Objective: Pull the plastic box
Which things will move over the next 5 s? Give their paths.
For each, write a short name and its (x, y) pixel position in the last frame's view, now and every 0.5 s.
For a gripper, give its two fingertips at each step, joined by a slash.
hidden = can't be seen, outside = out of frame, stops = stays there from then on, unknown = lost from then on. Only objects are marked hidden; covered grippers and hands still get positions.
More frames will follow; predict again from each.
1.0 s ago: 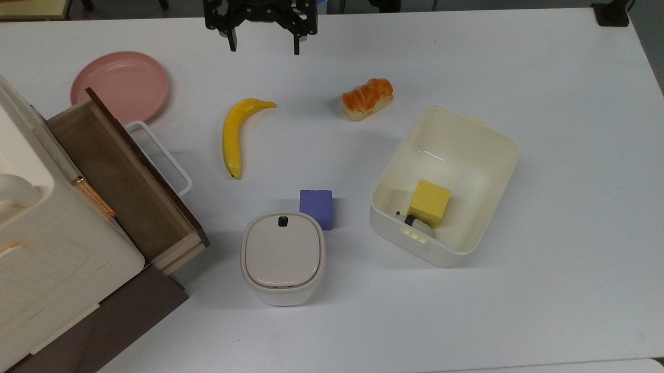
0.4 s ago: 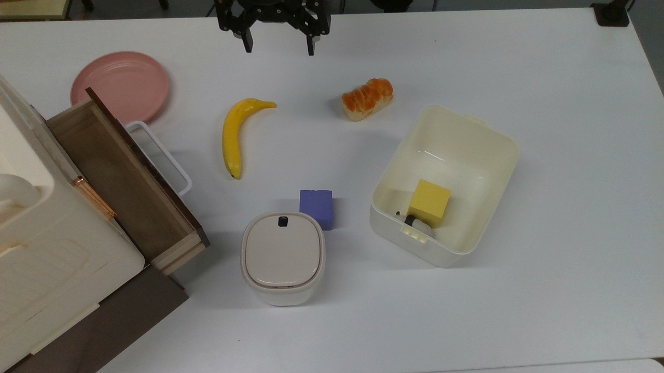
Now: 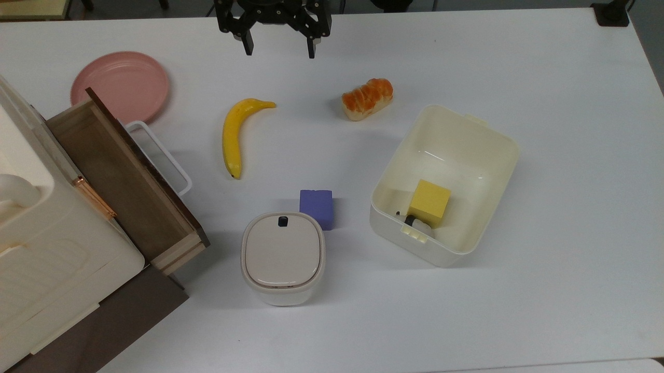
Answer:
cream plastic box: (444, 187) (444, 187) (444, 187) (444, 187) (444, 187) (444, 187) (444, 187) (444, 187) (435, 181) (412, 168) (401, 162)
yellow cube: (428, 203) (428, 203) (428, 203) (428, 203) (428, 203) (428, 203) (428, 203) (428, 203) (421, 197) (399, 185) (391, 180)
small white and black item: (419, 226) (419, 226) (419, 226) (419, 226) (419, 226) (419, 226) (419, 226) (419, 226) (413, 221) (392, 208) (383, 203)
gripper: (253, 51)/(309, 54) (255, 54)/(312, 54) (284, 83)/(336, 61) (354, 130)/(387, 97) (415, 173)/(440, 138) (422, 181)/(443, 146) (414, 185)/(433, 150) (407, 176)/(425, 142) (395, 154)/(414, 121) (371, 139)/(392, 107) (360, 135)/(381, 102)

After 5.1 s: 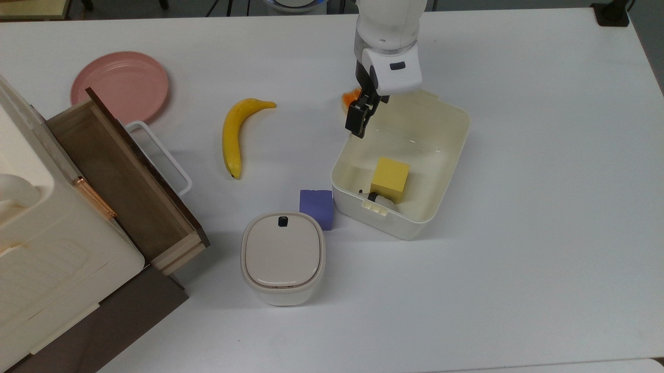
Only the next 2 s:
gripper: (359, 134)/(382, 102) (335, 105)/(381, 89) (254, 45)/(310, 46) (236, 37)/(292, 45) (243, 38)/(298, 45)

